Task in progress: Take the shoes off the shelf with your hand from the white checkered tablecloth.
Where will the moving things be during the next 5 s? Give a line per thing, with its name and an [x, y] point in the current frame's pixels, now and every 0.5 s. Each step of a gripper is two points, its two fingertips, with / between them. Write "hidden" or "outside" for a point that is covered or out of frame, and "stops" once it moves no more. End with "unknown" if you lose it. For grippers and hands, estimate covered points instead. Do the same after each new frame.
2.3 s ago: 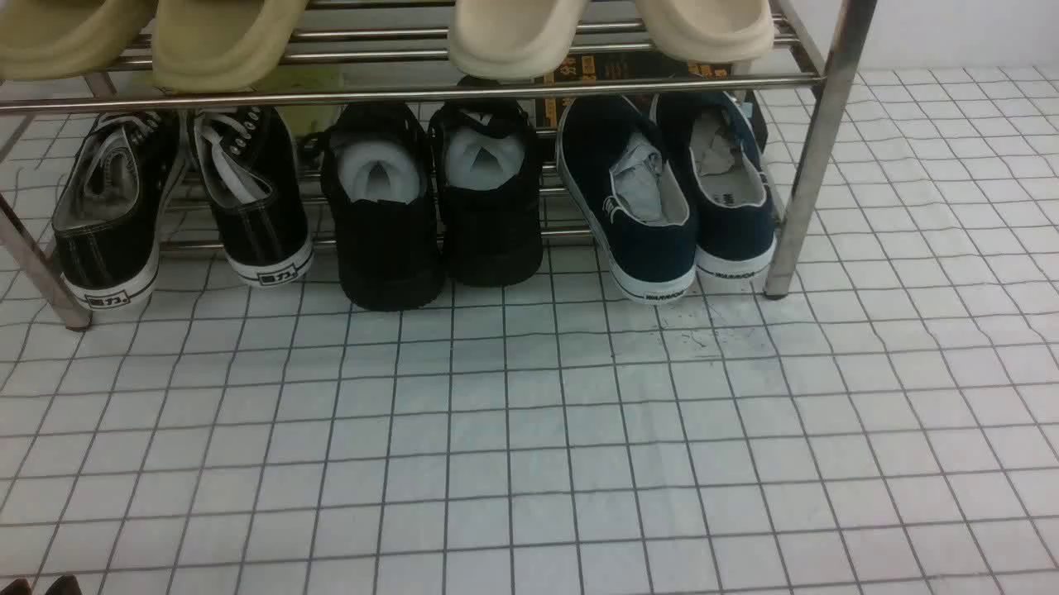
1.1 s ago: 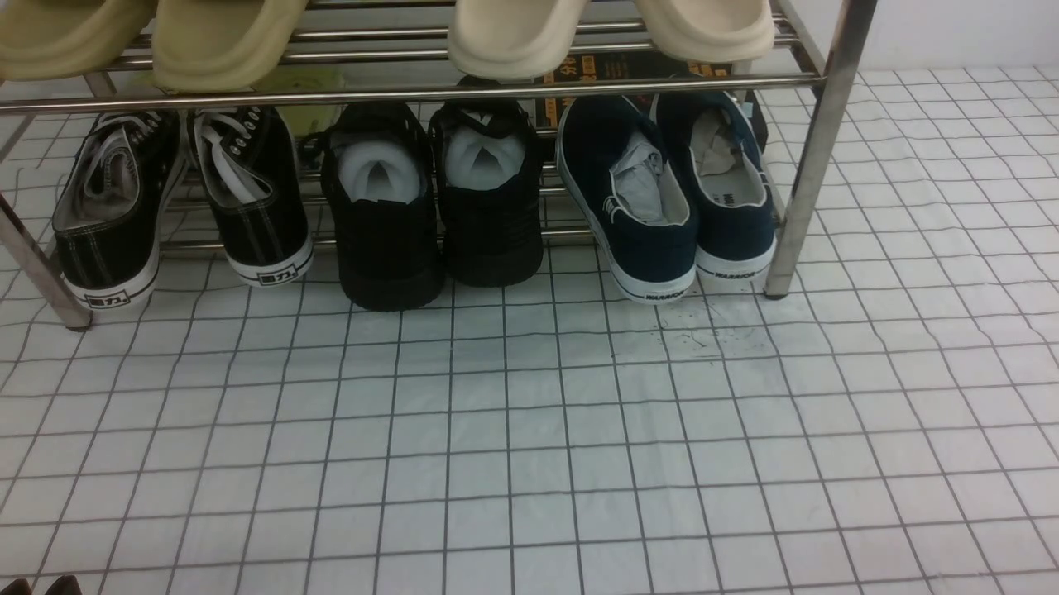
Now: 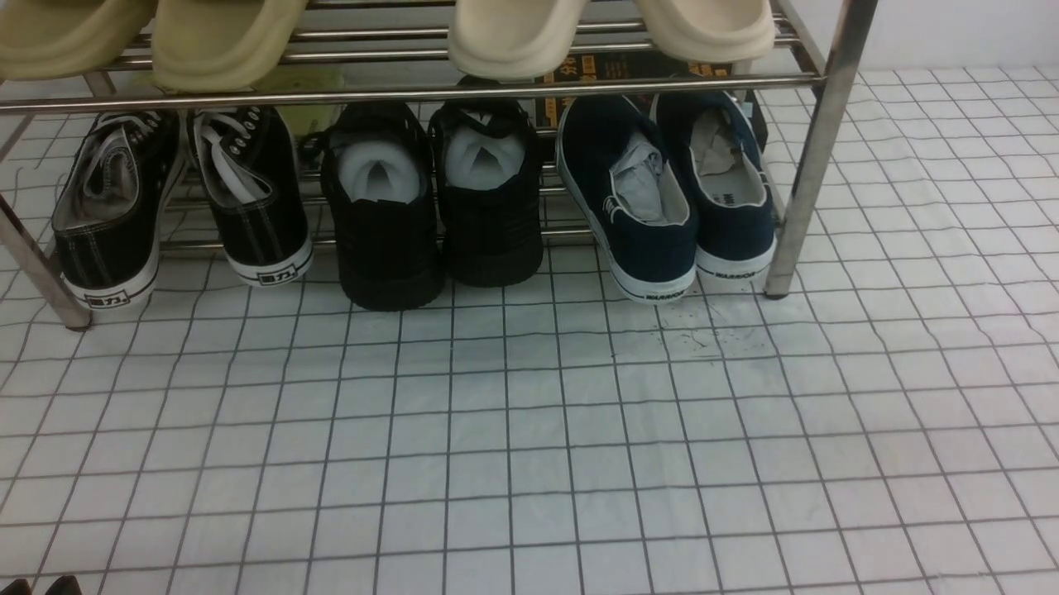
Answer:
navy slip-on shoe: [629, 198] [629, 198] [629, 198] [629, 198] [654, 201] [661, 293] [662, 407] [642, 452] [610, 451] [577, 450] [577, 450]
robot's right gripper: outside [781, 319]/[801, 311] [599, 206]/[662, 182] [586, 222]/[631, 206] [634, 229]/[639, 227] [665, 170]/[672, 167] [696, 462]/[704, 458] [557, 457]/[564, 455] [510, 447]/[577, 434] [806, 155]/[811, 154] [667, 212]/[729, 187]

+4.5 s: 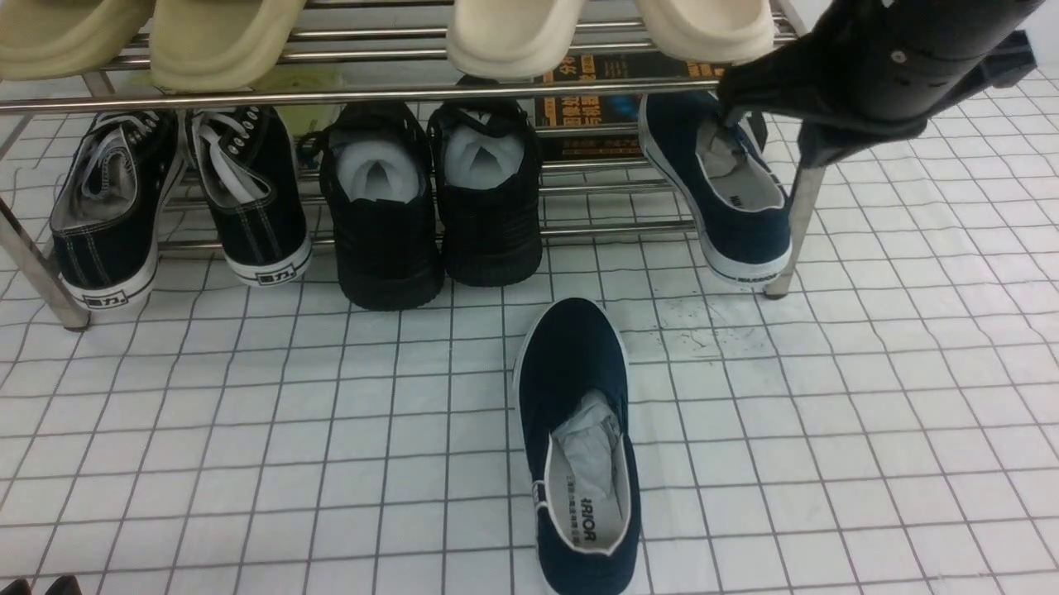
navy slip-on shoe: [720, 187] [721, 190] [730, 197] [785, 275] [752, 393] [703, 410] [703, 421] stops
robot's right gripper: [806, 155]/[811, 154] [667, 212]/[729, 187] [703, 223]/[720, 217] [752, 266]/[757, 264] [731, 429]/[736, 427] [678, 441]/[688, 439] [707, 366]/[764, 341] [920, 386]/[920, 386] [855, 435]/[856, 434] [929, 456]/[930, 455] outside

